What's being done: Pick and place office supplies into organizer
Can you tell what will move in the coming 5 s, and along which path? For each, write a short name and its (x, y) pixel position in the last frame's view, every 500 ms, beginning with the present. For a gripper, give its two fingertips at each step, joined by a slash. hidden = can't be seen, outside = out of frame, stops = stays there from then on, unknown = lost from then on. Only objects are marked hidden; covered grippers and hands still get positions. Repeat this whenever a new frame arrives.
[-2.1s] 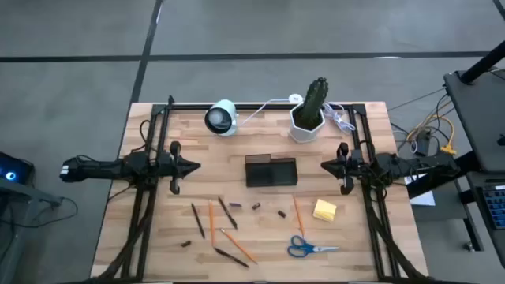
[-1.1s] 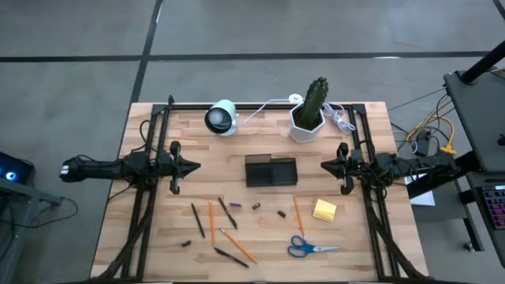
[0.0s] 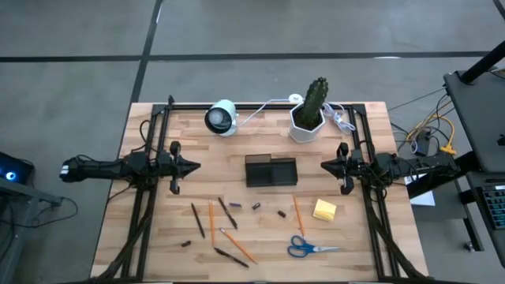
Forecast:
robot's left gripper: (202, 168)/(202, 168) (202, 168)/(202, 168) (202, 167)/(202, 167) (201, 166)/(201, 166) (187, 145)/(187, 145) (189, 143)/(189, 146) (182, 131)/(179, 137) (192, 128)/(189, 134) (208, 127)/(206, 133) (210, 129)/(209, 134) (214, 131)/(214, 136)
robot's right gripper: (320, 164)/(320, 164) (320, 164)/(320, 164) (320, 162)/(320, 162) (318, 164)/(318, 164) (324, 148)/(324, 148) (327, 148)/(327, 147) (330, 134)/(330, 131) (314, 140)/(316, 134) (315, 144)/(318, 137) (315, 148)/(315, 141) (311, 178)/(311, 172)

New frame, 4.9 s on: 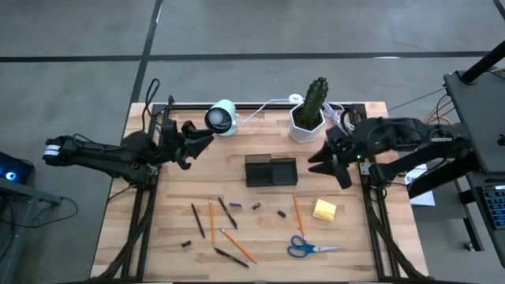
robot's right gripper: (310, 172)/(309, 165) (319, 196)/(320, 189) (325, 212)/(326, 205) (326, 223)/(329, 211) (320, 223)/(323, 208) (320, 224)/(323, 210) (321, 222)/(324, 208) (321, 222)/(322, 210) (321, 219)/(322, 213) (322, 217)/(322, 217) (322, 220)/(322, 220)

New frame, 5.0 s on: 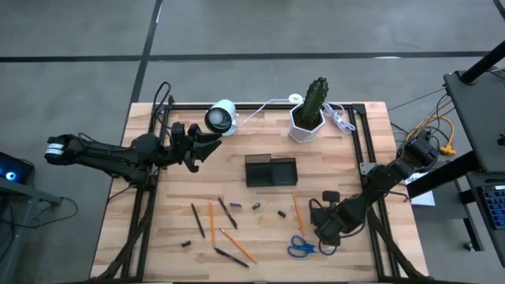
yellow sticky note pad: hidden hidden (308, 207) (300, 198) (292, 185) (287, 174) (283, 169) (283, 169) (283, 170) (282, 170) hidden
robot's right gripper: (322, 220)/(322, 220) (316, 220)/(316, 220) (308, 212)/(308, 212) (300, 198)/(300, 198) (291, 185)/(291, 185) (286, 174)/(286, 174) (282, 169)/(282, 169) stops

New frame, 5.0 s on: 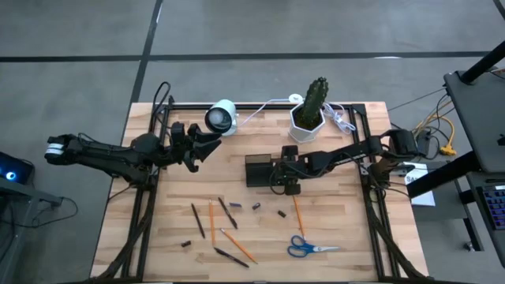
robot's right gripper: (280, 170)/(280, 170) (280, 170)/(280, 170) (283, 173)/(283, 171) (281, 175)/(281, 168) (284, 180)/(284, 173) (276, 177)/(277, 170) (278, 185)/(281, 178) (280, 203)/(284, 194) (280, 216)/(282, 207) (283, 215)/(287, 207) (281, 213)/(286, 206)

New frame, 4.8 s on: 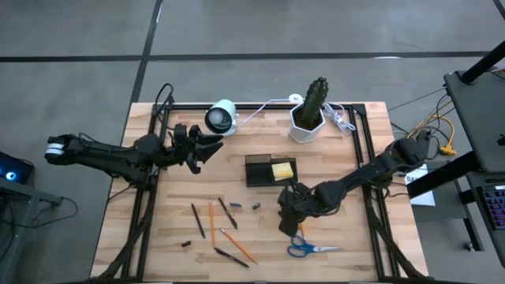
small black USB drive: (282, 214) (282, 214) (282, 214) (282, 214) (282, 213) (281, 212) (271, 198) hidden hidden hidden hidden
robot's right gripper: (281, 217)/(284, 209) (282, 212)/(286, 205) (280, 213)/(284, 206) (282, 211)/(285, 206) (283, 210)/(284, 209) (283, 209)/(283, 209) (272, 197)/(272, 197) (263, 180)/(263, 180) stops

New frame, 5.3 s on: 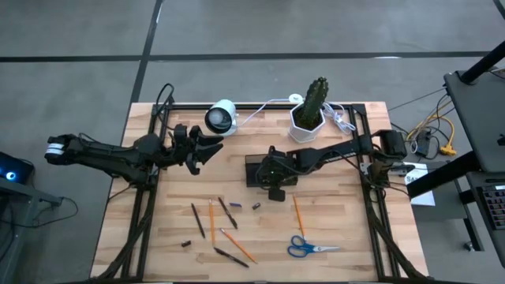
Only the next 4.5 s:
robot's right gripper: (266, 181)/(266, 181) (266, 181)/(266, 181) (266, 181)/(266, 181) (266, 182)/(266, 179) (263, 182)/(264, 177) (258, 180)/(260, 175) (280, 186)/(284, 183) (293, 194)/(299, 189) (293, 206)/(300, 204) (289, 209)/(296, 207)

